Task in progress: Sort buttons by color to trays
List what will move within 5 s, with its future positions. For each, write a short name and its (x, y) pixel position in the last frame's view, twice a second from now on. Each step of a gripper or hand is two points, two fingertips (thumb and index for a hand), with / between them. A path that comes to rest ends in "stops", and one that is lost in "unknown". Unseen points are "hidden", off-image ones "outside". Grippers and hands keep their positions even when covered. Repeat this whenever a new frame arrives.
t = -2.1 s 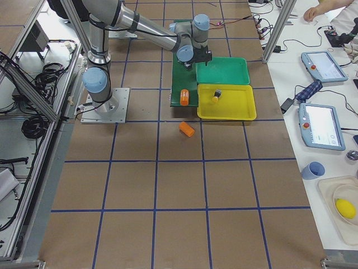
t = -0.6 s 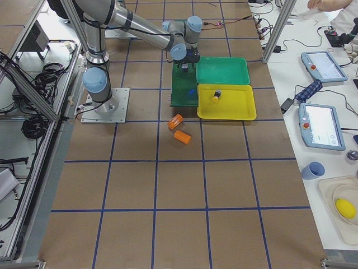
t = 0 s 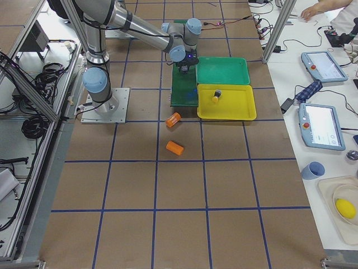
plain orange cylinder: (175, 148) (170, 155) (169, 157) (170, 154) stops
green-capped push button: (184, 68) (193, 66) (209, 69) (208, 72) stops
green-capped push button: hidden hidden (182, 58) (182, 59) (182, 61) (182, 63) (182, 66) (182, 67) (181, 68) (183, 69) (198, 67)
robot's right gripper: (188, 70)/(180, 71) (197, 67)/(191, 68) (212, 70)/(206, 71) (214, 72)/(206, 73) (207, 62)/(193, 63) (193, 65)/(179, 64) (191, 67)/(178, 66) (187, 68)/(174, 66) (185, 70)/(173, 68) (187, 70)/(181, 69) (201, 67)/(195, 67)

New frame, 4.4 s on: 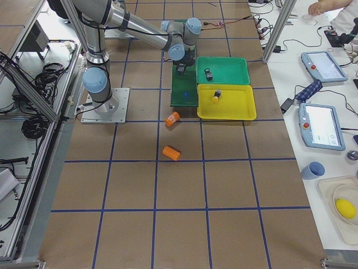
green-capped push button: (181, 69) (195, 67) (210, 66) (218, 68) (219, 71) stops
yellow-capped push button: hidden hidden (183, 56) (183, 57) (184, 59) (184, 61) (184, 64) (185, 65) (186, 66) (197, 69) (208, 73)
human hand: (309, 12)/(310, 16) (307, 13)/(309, 17) (306, 14)/(307, 19) (304, 15)/(306, 20) (304, 16)/(306, 21) (304, 16)/(306, 21) (304, 16)/(306, 21) stops
robot's right gripper: (186, 70)/(180, 70) (199, 66)/(192, 67) (214, 67)/(208, 68) (223, 63)/(216, 65) (219, 59)/(205, 61) (197, 60)/(184, 59) (192, 66)/(178, 65) (189, 68)/(177, 67) (189, 69)/(183, 69) (200, 70)/(194, 70) (216, 86)/(210, 87)

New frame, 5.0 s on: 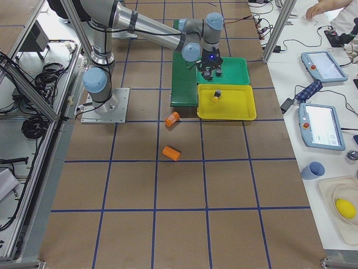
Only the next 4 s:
yellow-capped push button: (208, 72) (210, 86) (213, 100) (214, 106) stops
robot's right gripper: (216, 85)/(209, 86) (222, 99)/(215, 101) (223, 88)/(210, 94) (201, 61)/(189, 69) (183, 48)/(178, 58) (183, 47)/(180, 59) (183, 46)/(182, 57) (184, 44)/(183, 55) (184, 40)/(184, 51)

